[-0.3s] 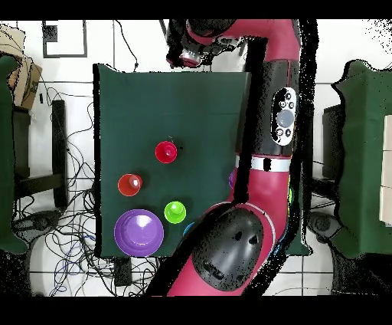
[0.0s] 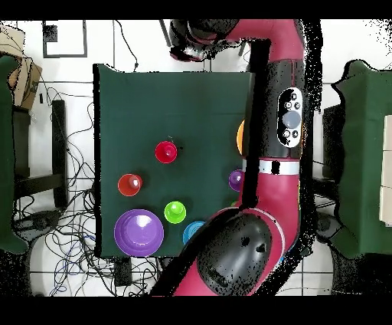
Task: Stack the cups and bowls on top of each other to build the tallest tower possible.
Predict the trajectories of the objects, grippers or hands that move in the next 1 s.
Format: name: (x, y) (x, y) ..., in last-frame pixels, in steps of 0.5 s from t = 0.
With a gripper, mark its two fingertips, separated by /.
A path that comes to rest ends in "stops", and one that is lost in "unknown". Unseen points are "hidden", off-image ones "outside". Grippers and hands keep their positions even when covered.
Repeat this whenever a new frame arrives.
gripper: (186, 58)/(190, 43) (204, 31)/(209, 15) (227, 17)/(235, 1)

